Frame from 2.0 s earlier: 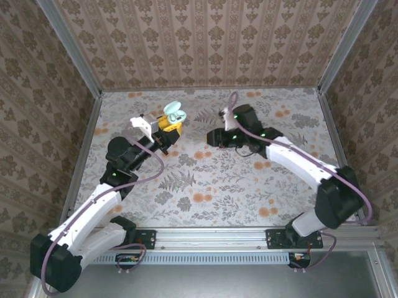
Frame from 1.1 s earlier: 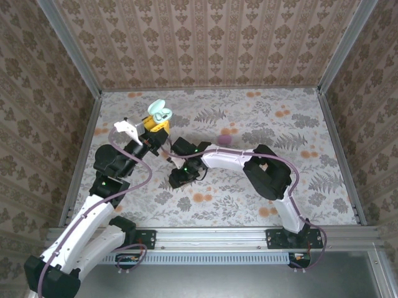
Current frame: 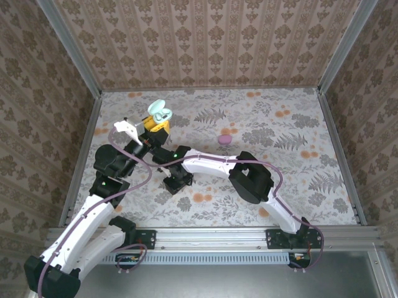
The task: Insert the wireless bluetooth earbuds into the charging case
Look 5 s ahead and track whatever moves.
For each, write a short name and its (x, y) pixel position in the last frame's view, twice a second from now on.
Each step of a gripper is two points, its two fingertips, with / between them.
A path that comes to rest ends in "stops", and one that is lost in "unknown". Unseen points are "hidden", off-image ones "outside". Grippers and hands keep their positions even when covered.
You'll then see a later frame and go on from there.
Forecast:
mint green charging case: (160, 112) (161, 112) (169, 113) (170, 113) (170, 112) (171, 113) (174, 113) (194, 119) (207, 124) (211, 125) (212, 125)
mint green earbud: hidden (237, 180) (237, 180) (237, 180) (237, 180) (237, 180) hidden hidden (220, 129) (217, 128) (215, 128)
robot's left gripper: (160, 117)/(166, 121) (161, 117)/(167, 121) (170, 119)/(175, 122) (170, 118)/(176, 121) (170, 118)/(175, 121) (170, 117)/(175, 121) (171, 118)/(176, 121) (193, 126)/(197, 130) (207, 129)/(210, 134) (209, 130)/(211, 136) (210, 131)/(212, 136)
robot's right gripper: (175, 190)/(180, 186) (182, 186)/(186, 183) (228, 177)/(233, 176) (234, 180)/(240, 178) (234, 178)/(242, 176) (234, 179)/(240, 178) (233, 175)/(238, 174) (230, 137)/(234, 136) (223, 130)/(225, 128) (219, 125)/(221, 124) (216, 125)/(219, 124)

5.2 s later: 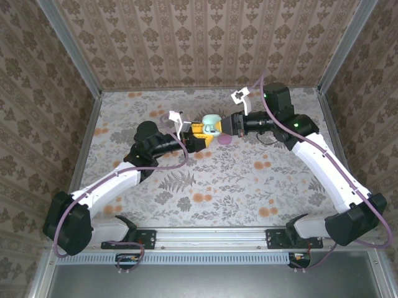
robot's right gripper: (216, 126)/(218, 125) (214, 126)/(217, 125) (214, 126)/(218, 124) (214, 124)/(219, 123) (215, 124)/(219, 123) (217, 121)/(223, 120) (227, 112)/(234, 112) (217, 112)/(224, 115) (216, 121)/(222, 125) (215, 123)/(218, 128) (214, 126)/(215, 130)

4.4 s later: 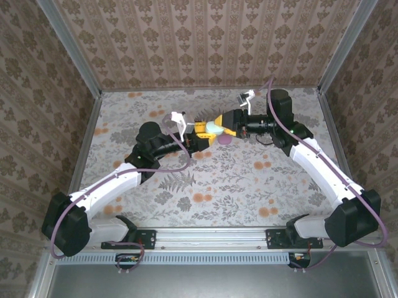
mint green charging case: (214, 128) (213, 127) (212, 126) (213, 127) (215, 127) (222, 146) (224, 159) stops
robot's left gripper: (212, 129)/(215, 135) (211, 126)/(214, 132) (211, 126)/(214, 132) (212, 128)/(215, 134) (210, 126)/(215, 136) (202, 128)/(212, 140) (190, 126)/(202, 137) (186, 125)/(200, 136) (186, 124)/(199, 135) (172, 122)/(190, 130) (132, 131)/(155, 130)
robot's right gripper: (215, 123)/(219, 128) (214, 125)/(216, 130) (214, 127)/(215, 129) (214, 124)/(216, 129) (216, 125)/(217, 128) (224, 134)/(227, 137) (225, 157)/(228, 160) (223, 158)/(226, 161) (223, 159)/(230, 164) (243, 137)/(260, 140) (276, 147)/(299, 150)

